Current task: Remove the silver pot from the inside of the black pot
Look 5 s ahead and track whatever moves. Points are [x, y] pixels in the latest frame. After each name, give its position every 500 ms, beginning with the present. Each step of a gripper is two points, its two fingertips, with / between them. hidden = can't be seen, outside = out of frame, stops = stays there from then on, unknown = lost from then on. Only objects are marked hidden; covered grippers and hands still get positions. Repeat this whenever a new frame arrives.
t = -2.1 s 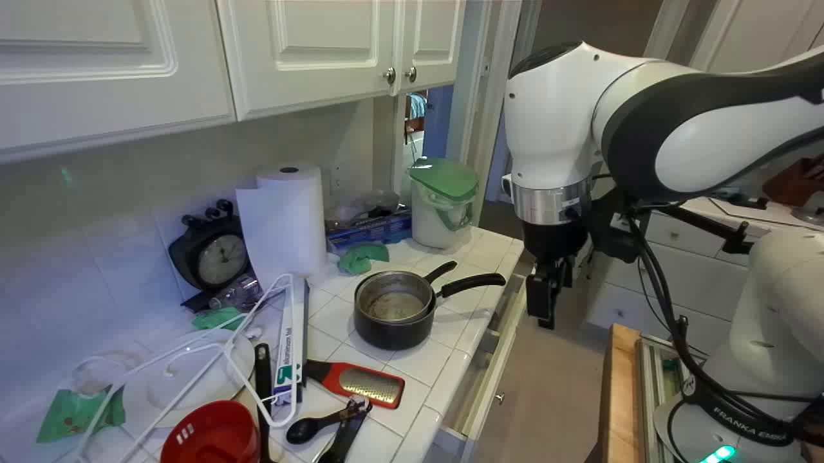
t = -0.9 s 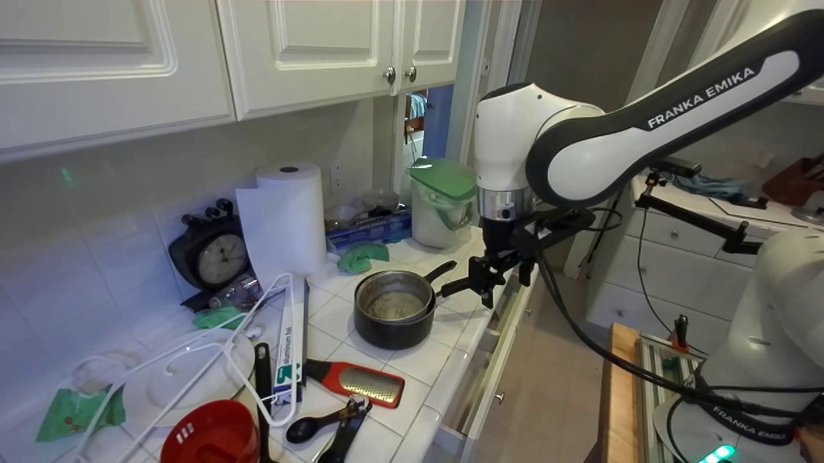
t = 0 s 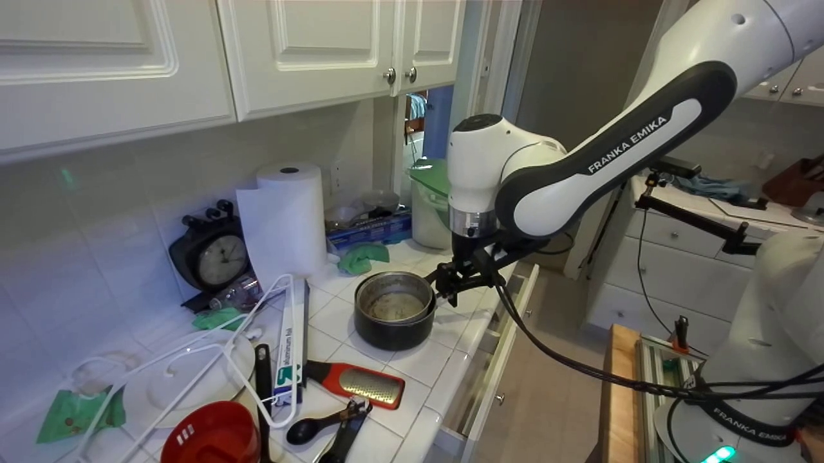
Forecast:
silver pot: [398, 300] [398, 300] [398, 300] [398, 300] [398, 300] [397, 300] [397, 300] [396, 298] [393, 293] [394, 277] [402, 254]
gripper: [486, 284]/[453, 301] [479, 269]/[444, 282] [466, 280]/[431, 289] [454, 286]/[420, 294] [443, 291]/[418, 297] [431, 293]/[423, 295] [425, 290]/[422, 291] [423, 287]/[421, 287] [422, 282]/[419, 282] [418, 265]/[415, 265] [426, 240]/[424, 240]

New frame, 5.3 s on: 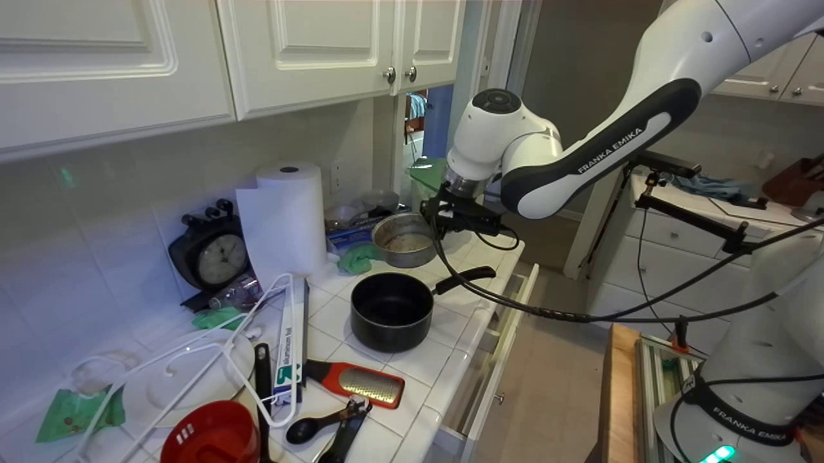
silver pot: [408, 239] [423, 237] [434, 241] [441, 250] [445, 260] [445, 264] stops
gripper: [440, 236]/[437, 235] [453, 236]/[451, 235] [462, 240]/[460, 239] [470, 248]/[468, 247] [469, 256]/[467, 256] [470, 260]/[468, 259] [469, 260]/[467, 260] [468, 262]/[466, 261] [468, 265]/[466, 264] [469, 269]/[466, 268] [477, 279]/[460, 274]

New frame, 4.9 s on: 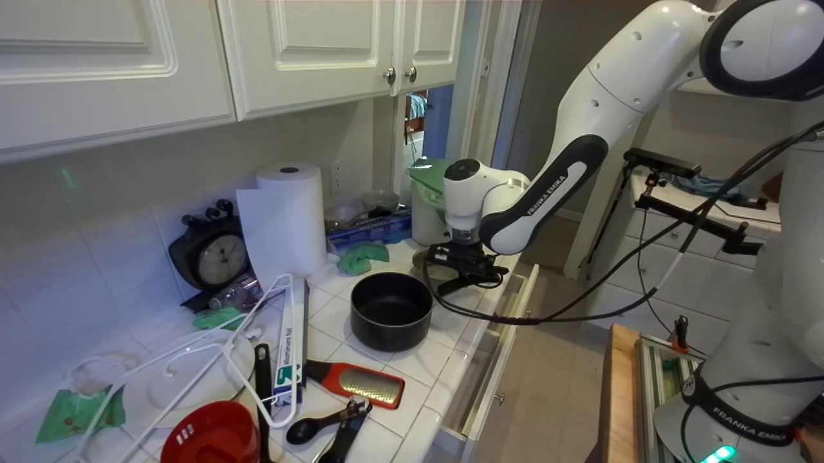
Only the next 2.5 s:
gripper: [475, 278]/[462, 275] [481, 275]/[453, 267] [476, 255]/[443, 249] [478, 234]/[443, 237] [470, 220]/[437, 228] [481, 216]/[449, 227]

